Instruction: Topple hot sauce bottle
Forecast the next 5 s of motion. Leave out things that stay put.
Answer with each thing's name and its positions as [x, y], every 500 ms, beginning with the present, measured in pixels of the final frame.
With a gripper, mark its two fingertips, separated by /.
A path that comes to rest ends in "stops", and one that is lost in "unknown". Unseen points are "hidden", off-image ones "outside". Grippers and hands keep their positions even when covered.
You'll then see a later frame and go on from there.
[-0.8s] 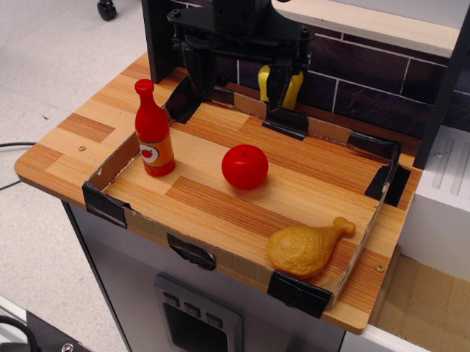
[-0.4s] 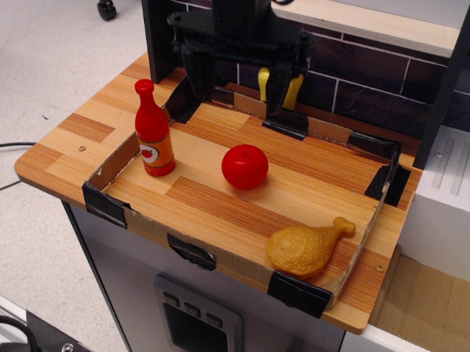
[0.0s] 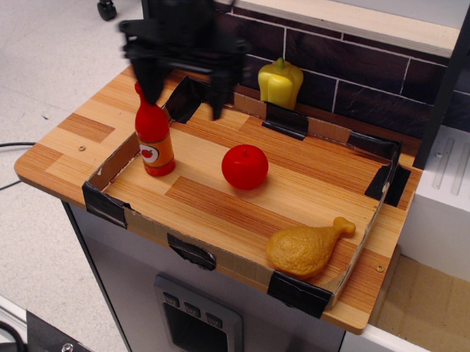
red hot sauce bottle: [154, 135] [154, 135] [154, 135] [154, 135] [154, 135] [137, 143] [145, 151] [158, 155] [161, 151] [158, 150] [157, 150]
black robot gripper: [151, 103]/[217, 120] [136, 100]/[199, 116] [121, 97]/[182, 112] [112, 94]/[170, 109] [129, 94]/[164, 102] [124, 97]/[147, 103] [142, 100]/[164, 107] [166, 102]/[187, 109] [177, 106]/[196, 112] [180, 110]/[201, 115] [172, 98]/[205, 107]

